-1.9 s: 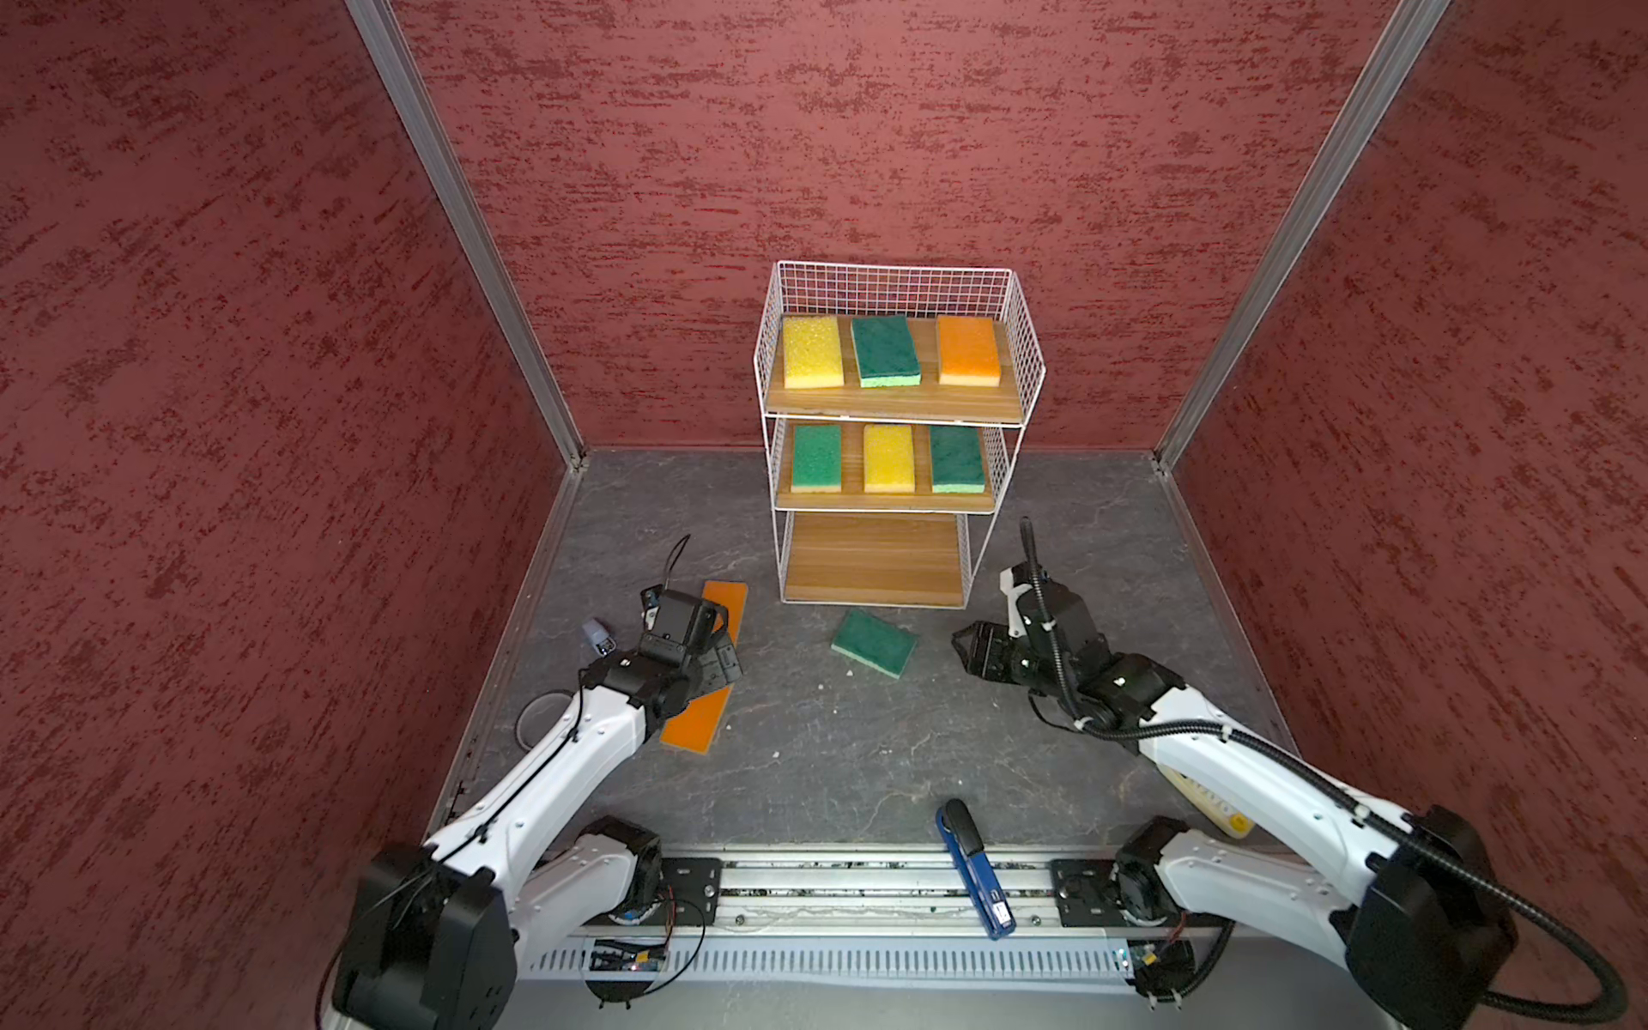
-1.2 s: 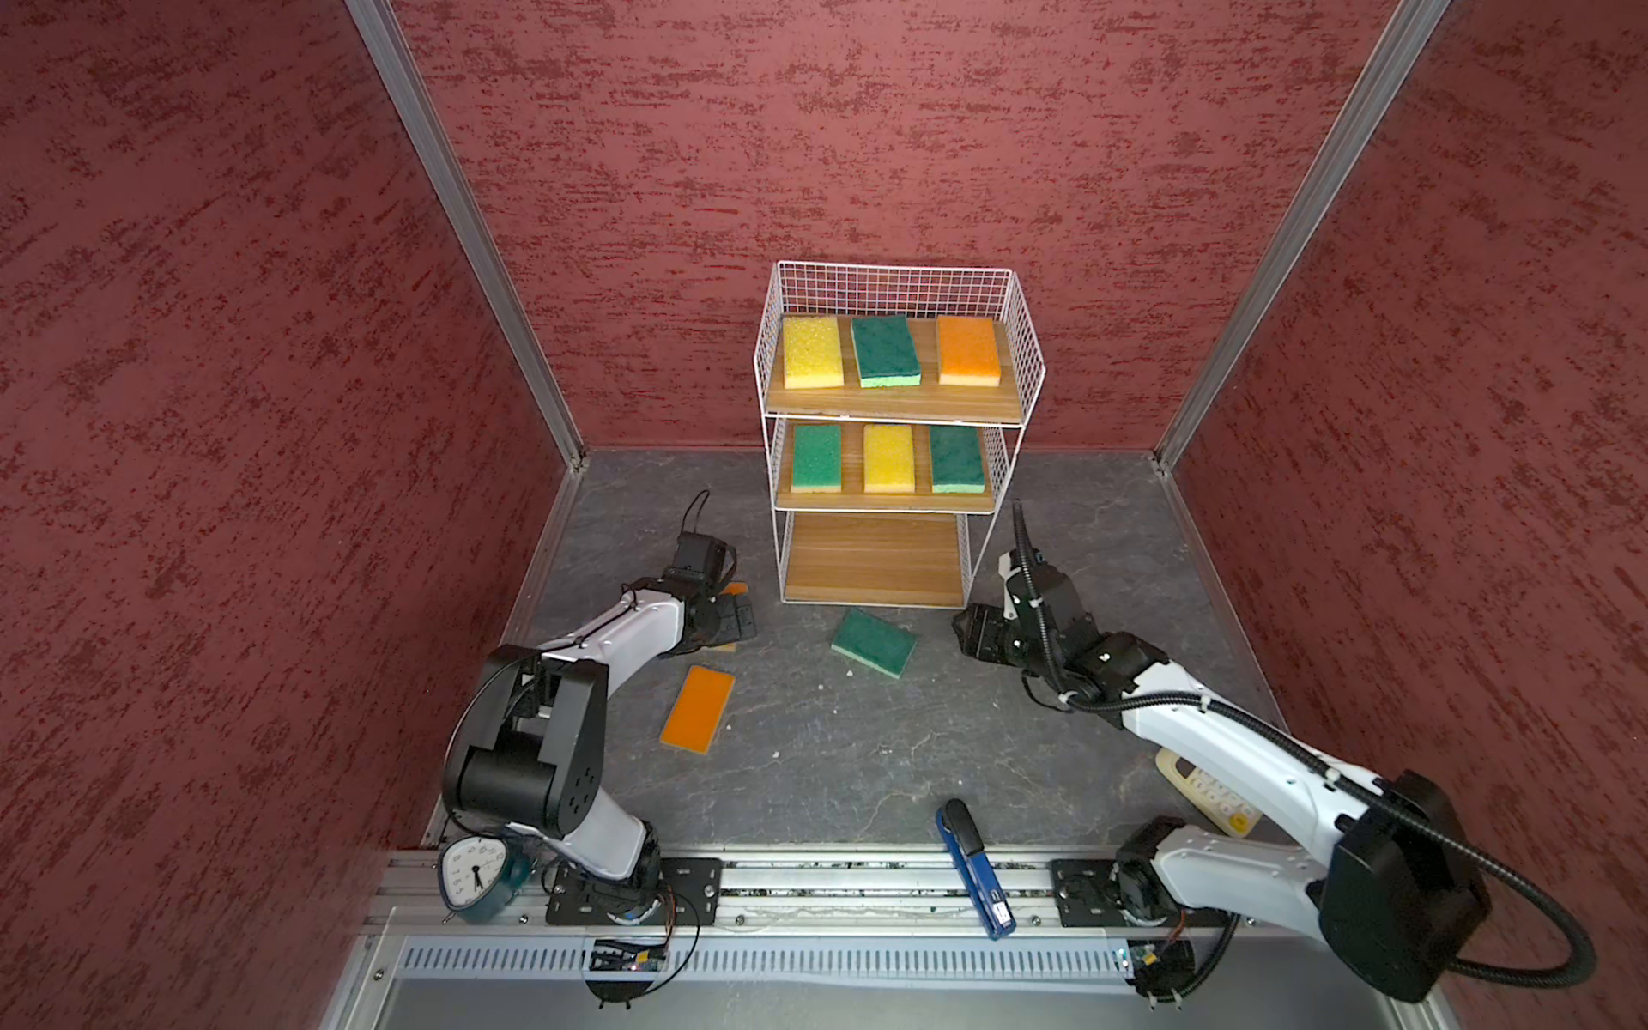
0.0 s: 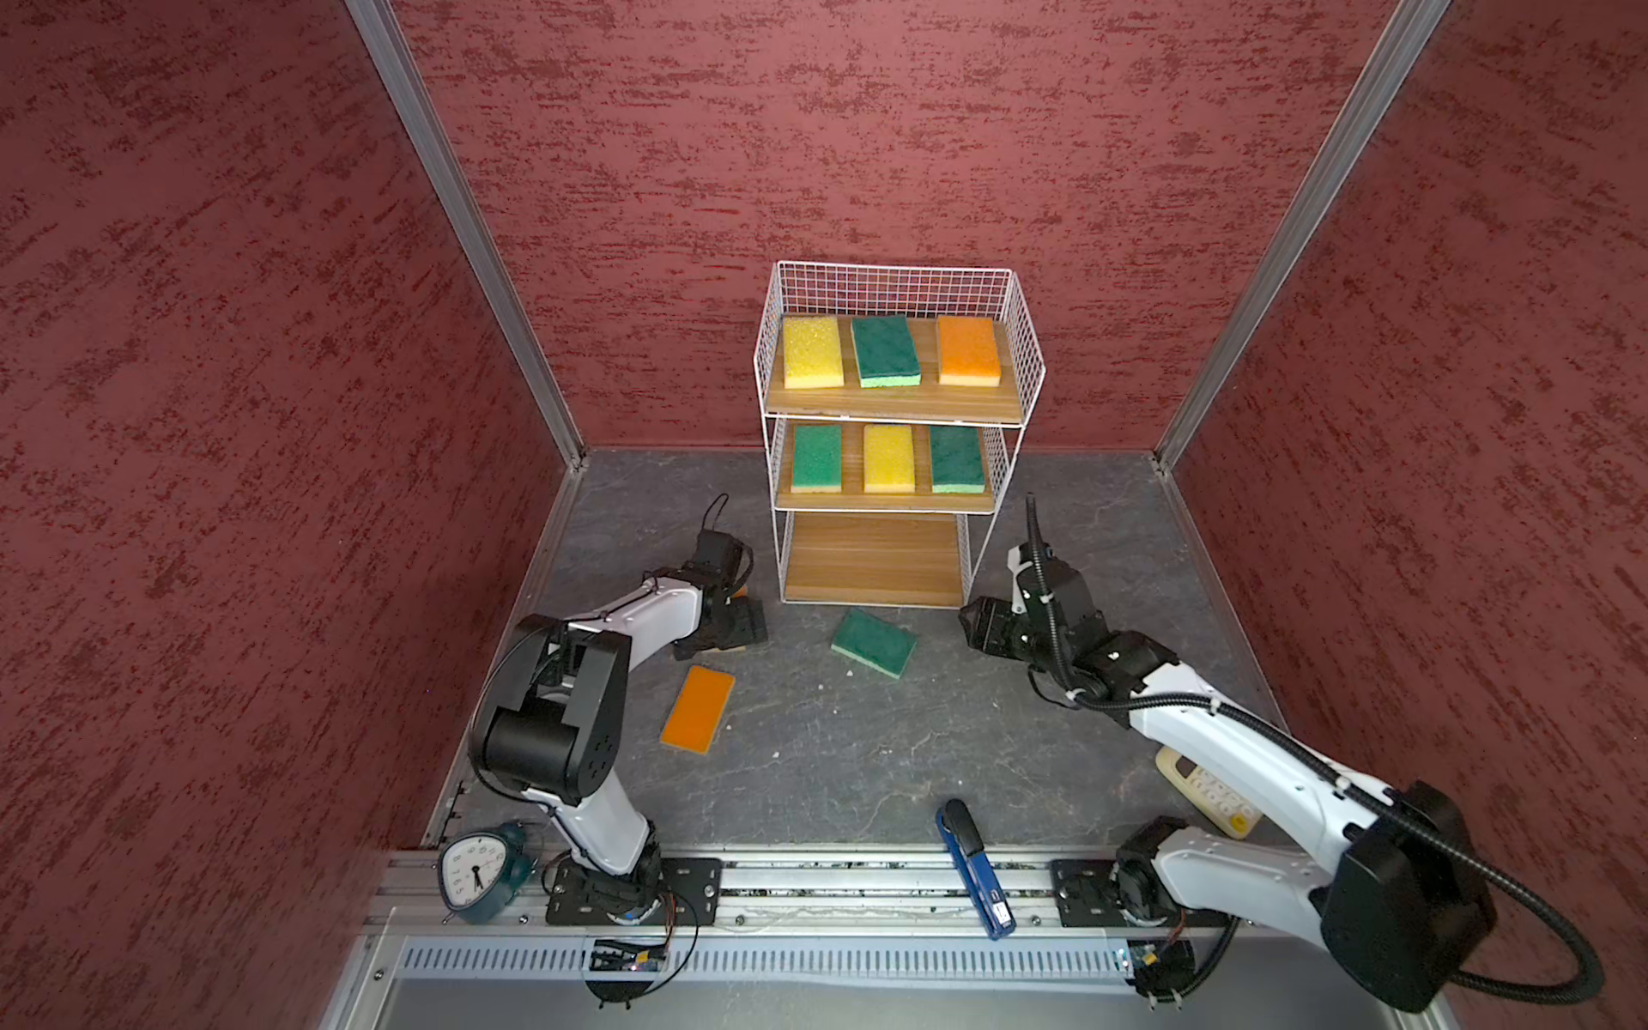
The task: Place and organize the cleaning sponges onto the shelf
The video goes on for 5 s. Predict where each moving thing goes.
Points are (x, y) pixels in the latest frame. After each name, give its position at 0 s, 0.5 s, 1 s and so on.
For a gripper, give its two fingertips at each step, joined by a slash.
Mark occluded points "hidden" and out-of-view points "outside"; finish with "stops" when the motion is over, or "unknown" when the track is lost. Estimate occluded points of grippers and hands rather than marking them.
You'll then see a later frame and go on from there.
orange sponge: (726, 615) hidden (746, 596) (821, 613) (839, 554) (834, 548) hidden hidden hidden hidden (816, 556)
robot's left gripper: (702, 643)/(756, 632) (707, 642)/(748, 633) (722, 631)/(762, 623) (790, 649)/(830, 652) (812, 587)/(851, 587) (810, 576)/(847, 576) (803, 570)/(840, 568) (799, 572)/(836, 571) stops
robot's right gripper: (962, 612)/(997, 620) (965, 616)/(1000, 624) (978, 622)/(1013, 629) (996, 636)/(1031, 641) (1004, 643)/(1039, 647) (1002, 646)/(1036, 651) (996, 651)/(1030, 655) stops

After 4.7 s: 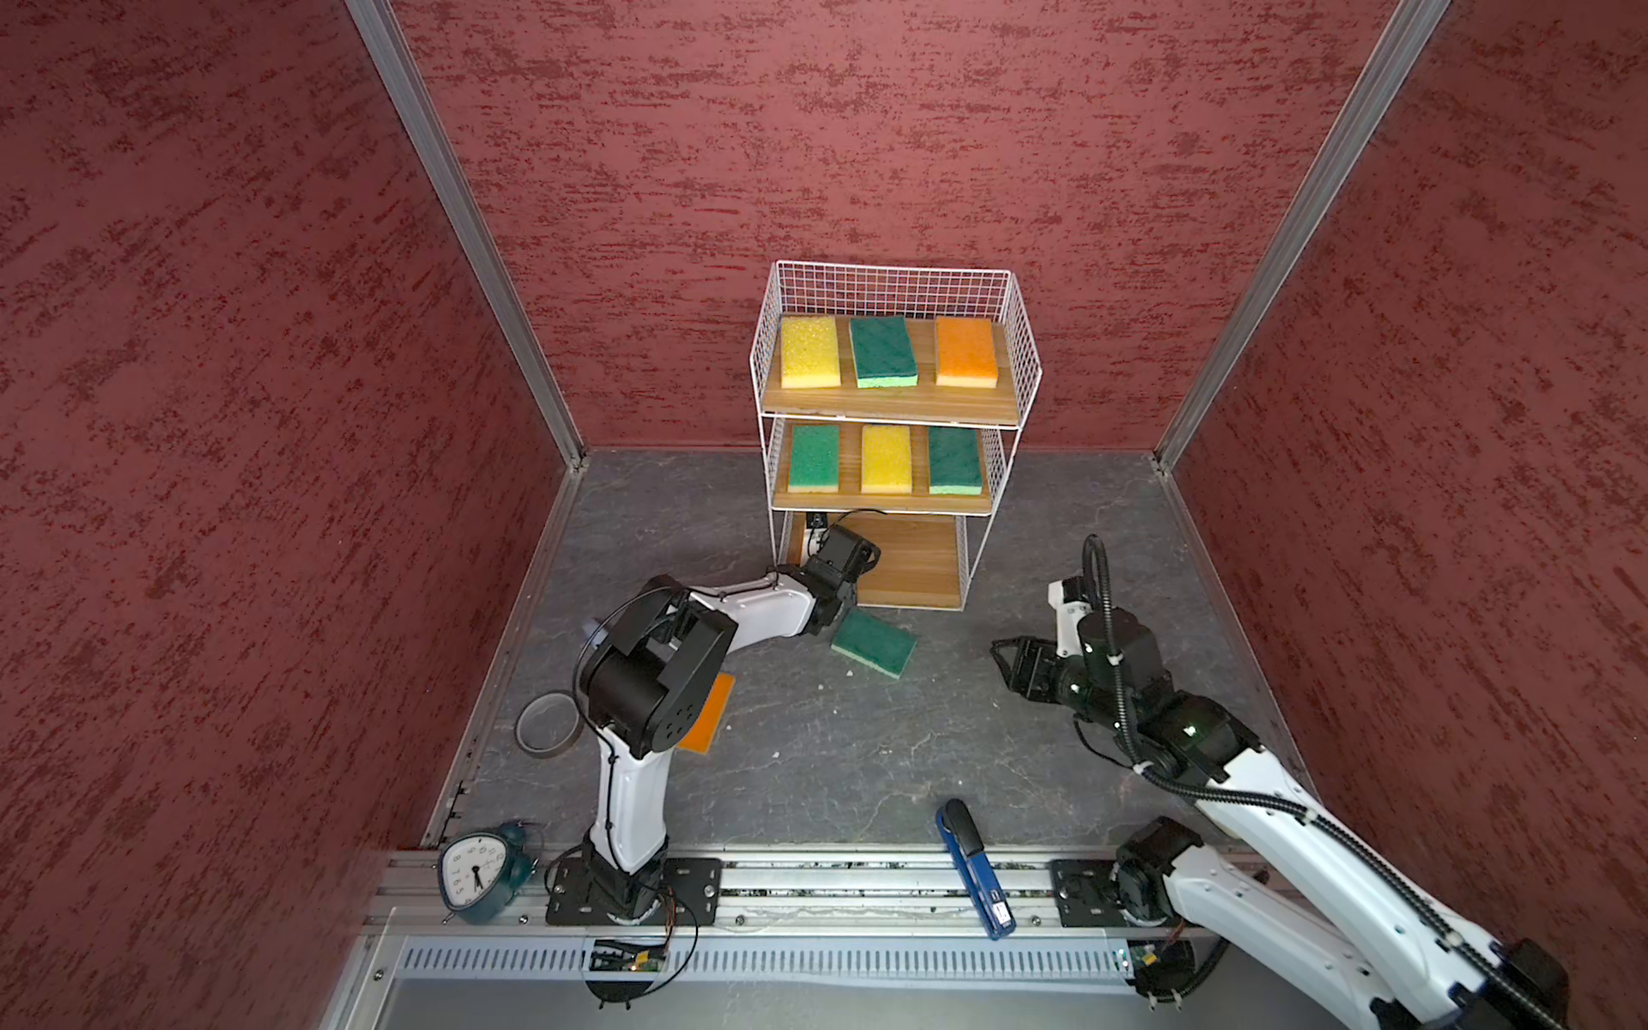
robot's left gripper: (792, 576)/(836, 575) (784, 599)/(834, 599) (731, 636)/(783, 631) (716, 680)/(765, 671) (717, 678)/(765, 668) (710, 678)/(758, 667) (704, 686)/(753, 672) (701, 690)/(751, 677) (696, 694)/(747, 680) stops
robot's right gripper: (992, 647)/(1025, 652) (965, 655)/(998, 655) (908, 661)/(938, 657) (874, 635)/(920, 625) (870, 640)/(911, 629) (858, 672)/(897, 660) (856, 676)/(907, 664) (841, 678)/(896, 665) (838, 658)/(886, 649) (863, 663)/(902, 658) (868, 667)/(916, 663)

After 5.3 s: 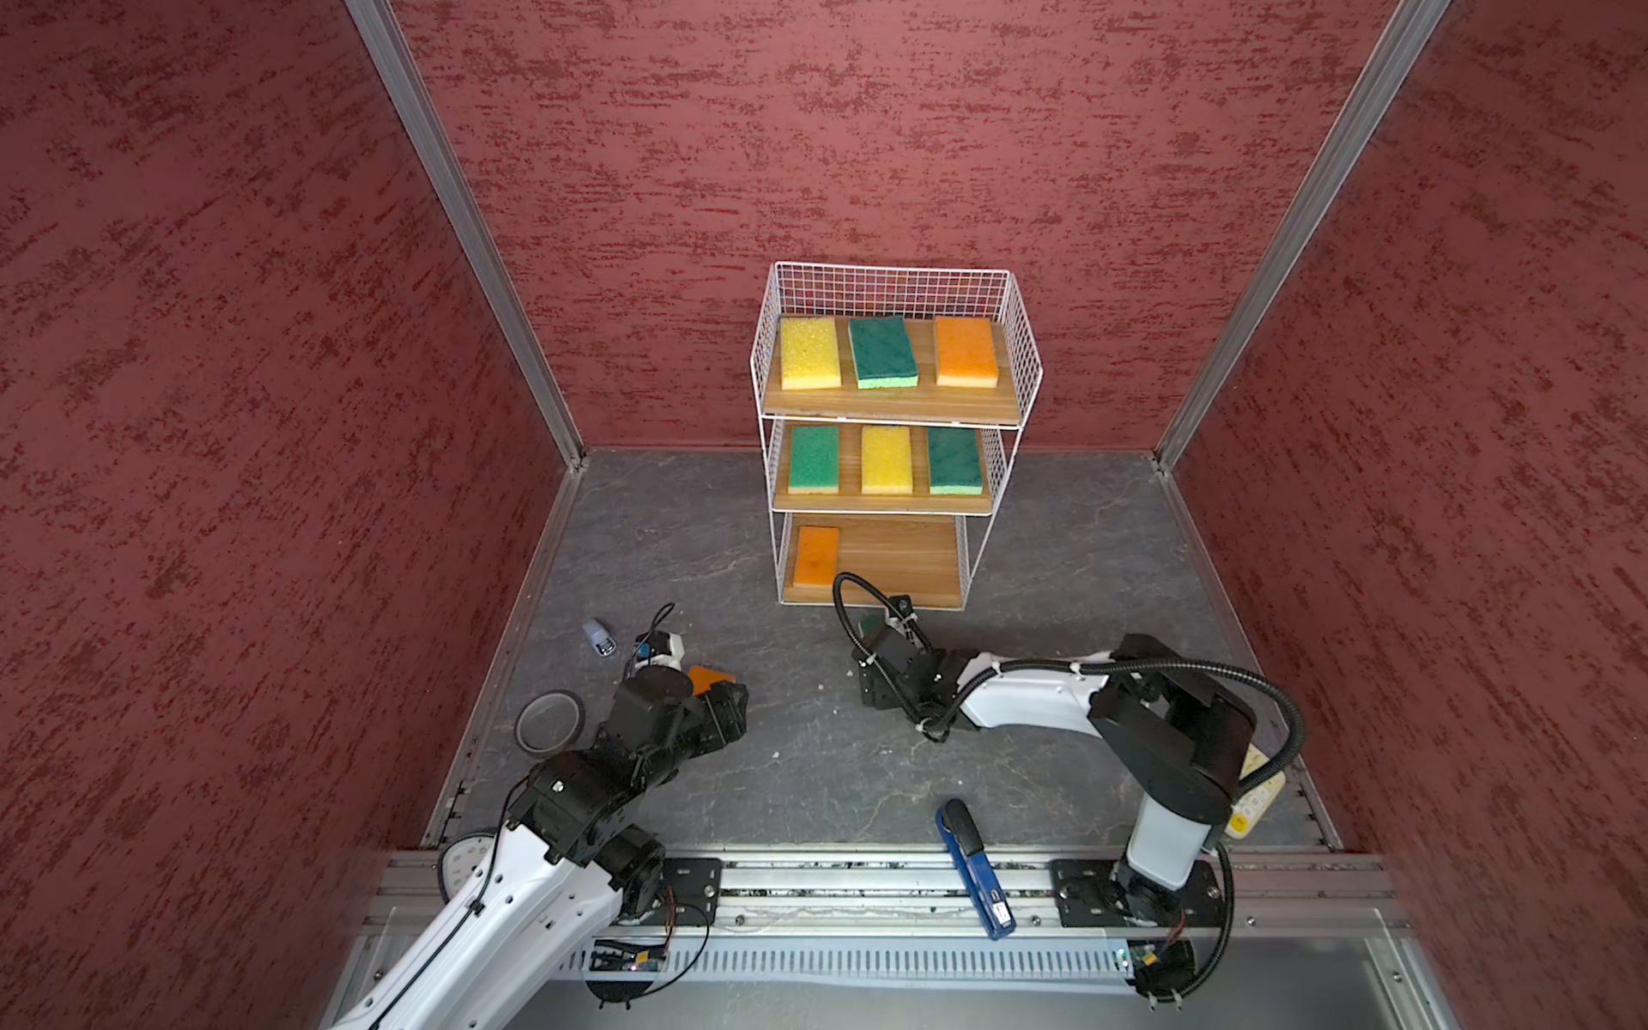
dark green sponge: (881, 641) (881, 641) (897, 612) (913, 583) (922, 564) stops
robot's left gripper: (698, 708)/(746, 693) (697, 711)/(744, 694) (698, 712)/(746, 696) (702, 708)/(750, 693) (705, 703)/(752, 690) (709, 700)/(757, 689) (715, 698)/(762, 687) (719, 700)/(766, 689) (720, 698)/(766, 687) (696, 720)/(744, 700) (645, 726)/(688, 690)
robot's right gripper: (868, 675)/(920, 669) (873, 679)/(916, 673) (884, 663)/(922, 661) (907, 613)/(946, 616) (903, 593)/(941, 595) (910, 587)/(947, 590) (913, 579)/(952, 583) (909, 576)/(955, 581) (909, 574)/(959, 580) (888, 585)/(941, 591) (900, 627)/(954, 634)

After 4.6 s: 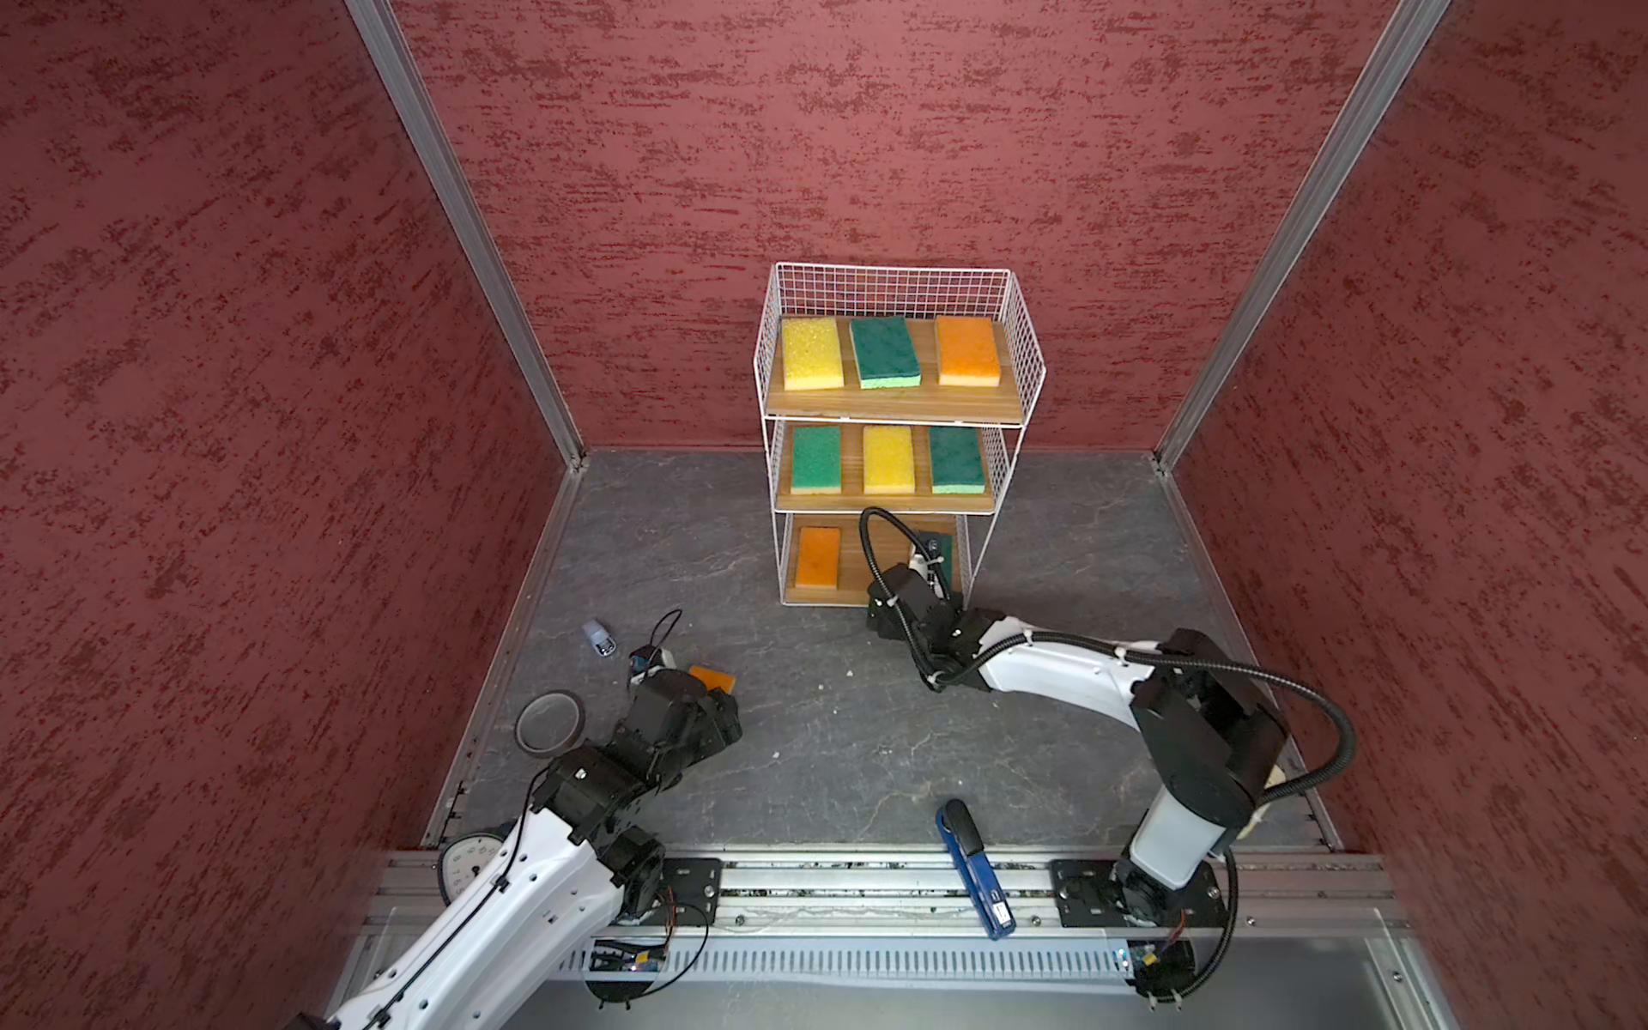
robot's left gripper: (686, 727)/(734, 704) (641, 727)/(682, 689) (641, 712)/(674, 681) (647, 717)/(671, 695) (657, 723)/(681, 700) (705, 720)/(740, 697) (706, 721)/(761, 696) (692, 738)/(756, 716) (694, 745)/(757, 724) (704, 733)/(751, 719) (733, 732)/(771, 726)
robot's right gripper: (882, 591)/(936, 598) (909, 631)/(963, 638) (943, 642)/(1003, 650) (957, 645)/(1019, 654) (958, 650)/(1021, 658) (971, 661)/(1034, 669) (982, 662)/(1046, 671) (988, 669)/(1054, 676) stops

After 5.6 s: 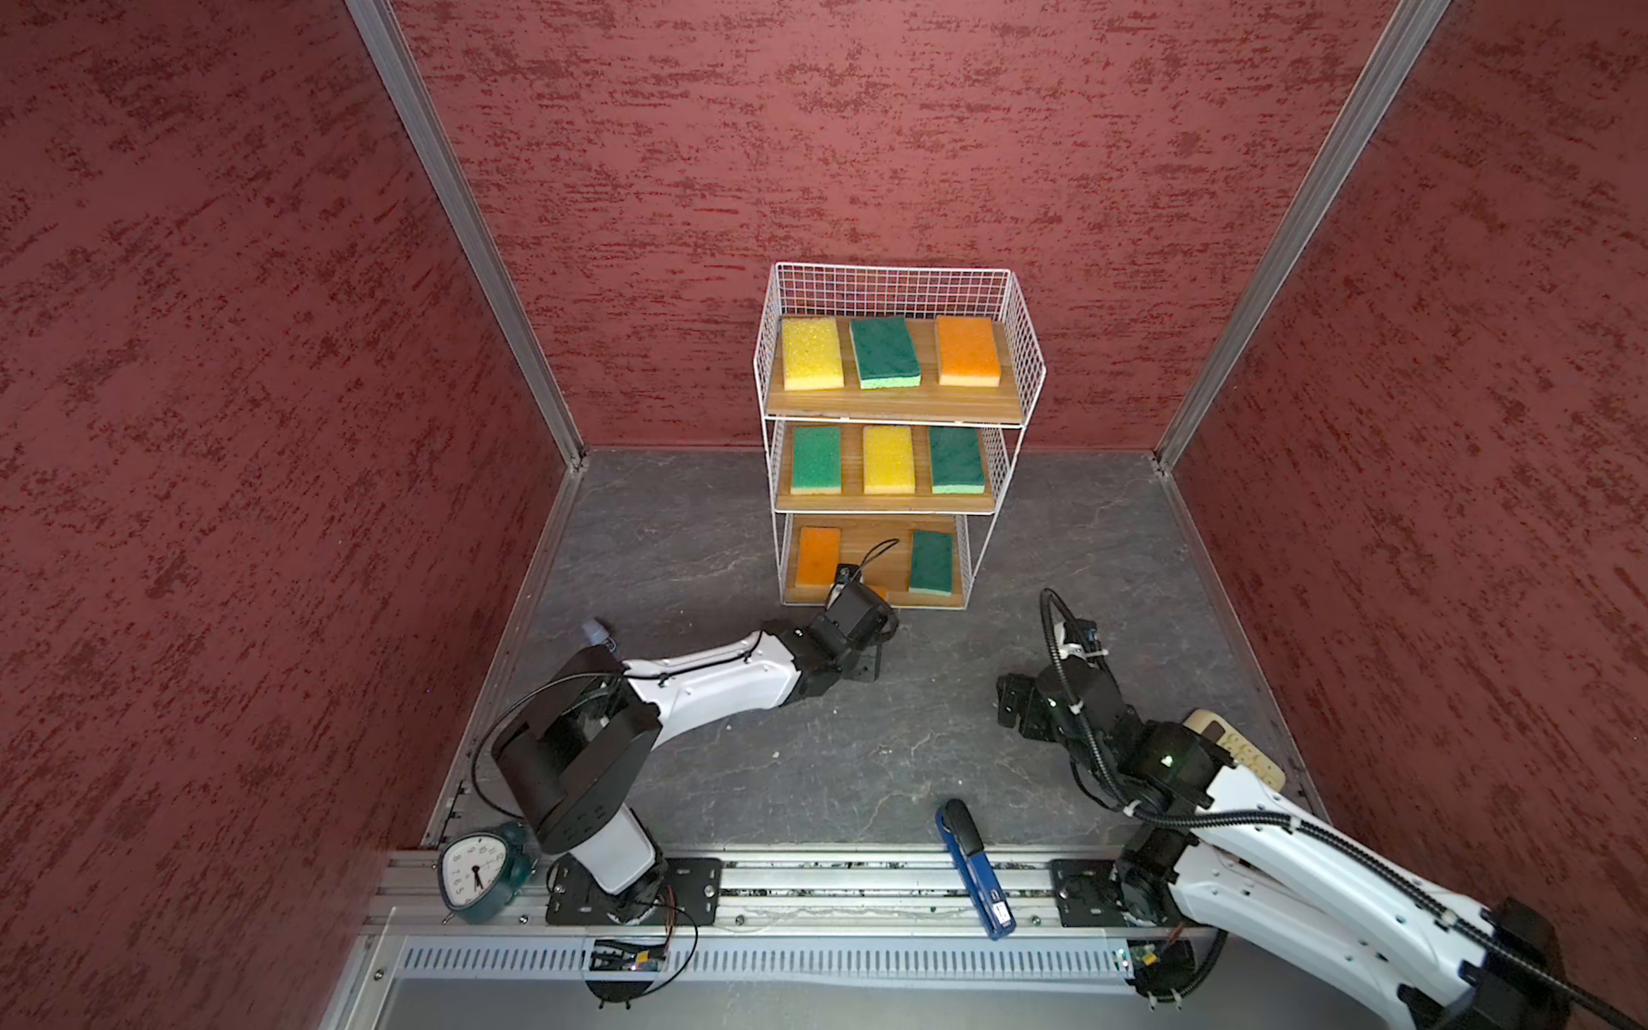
robot's left gripper: (837, 642)/(873, 647) (846, 603)/(881, 609) (851, 582)/(887, 587) (855, 575)/(891, 578) stops

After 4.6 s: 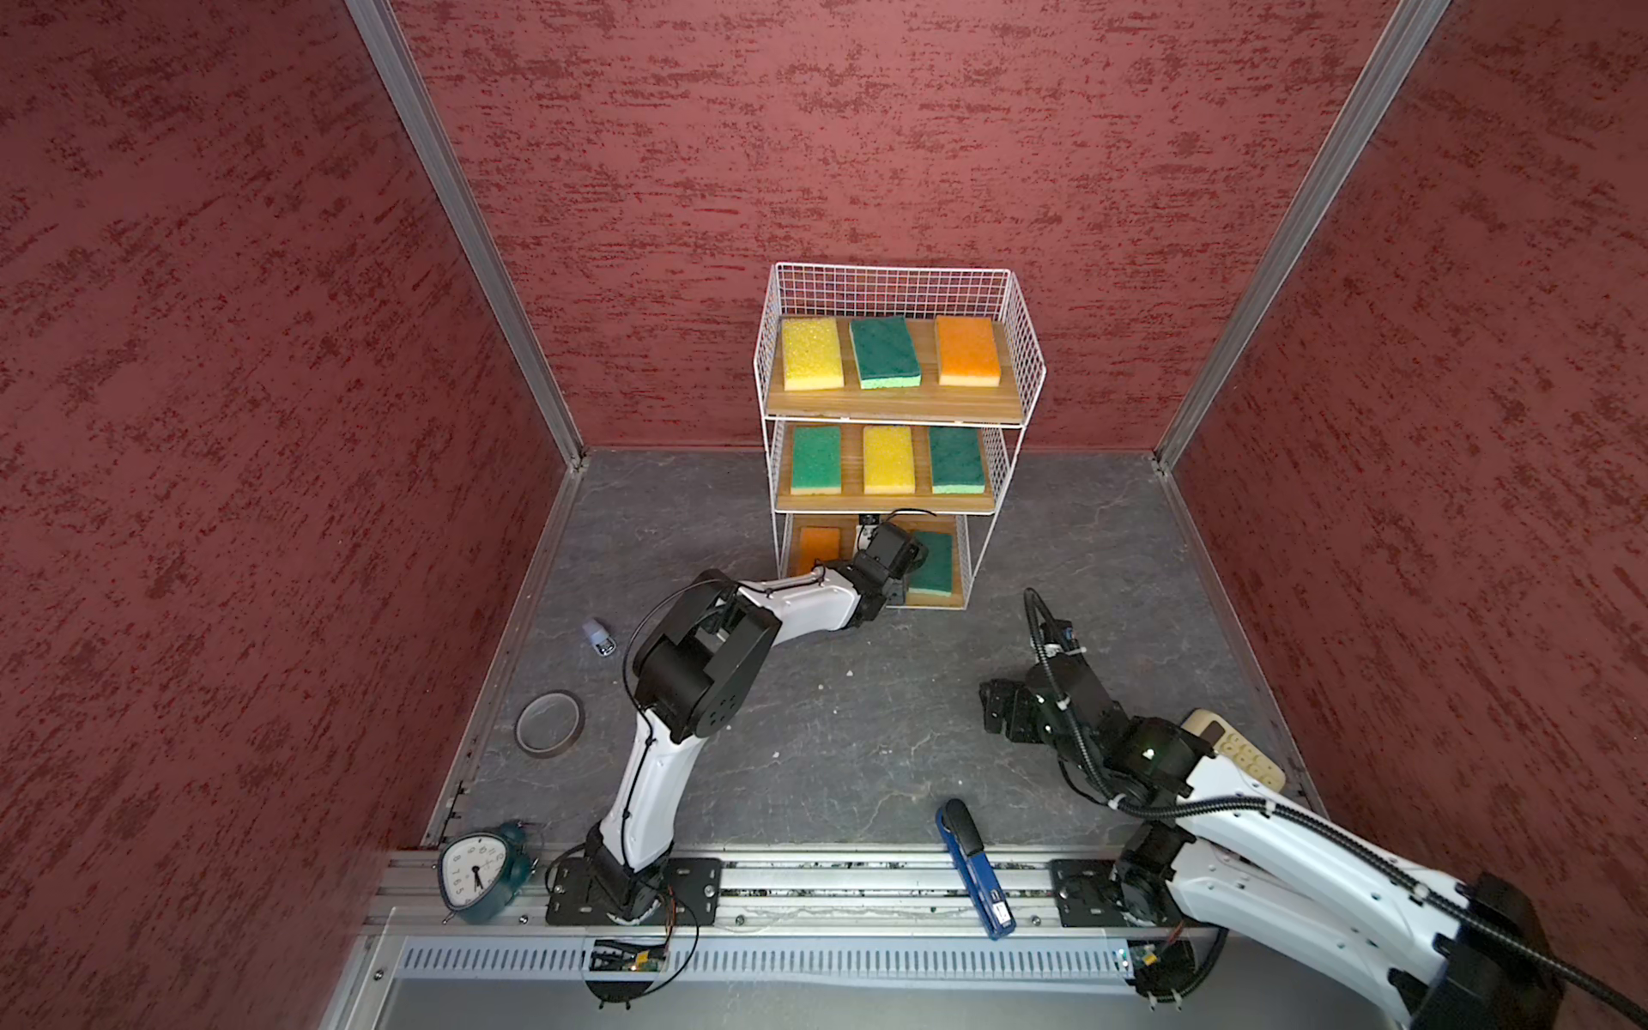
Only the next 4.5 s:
robot's left gripper: (854, 573)/(891, 574) (852, 573)/(891, 573) (855, 573)/(897, 572) (854, 574)/(897, 573) (849, 577)/(894, 576) (829, 596)/(877, 597) (769, 622)/(814, 618) (756, 654)/(776, 650) stops
robot's right gripper: (982, 689)/(1042, 693) (981, 691)/(1041, 696) (981, 691)/(1041, 696) (982, 691)/(1041, 696) (985, 694)/(1044, 698) (977, 673)/(1026, 680) (958, 650)/(982, 656) (929, 627)/(929, 627) stops

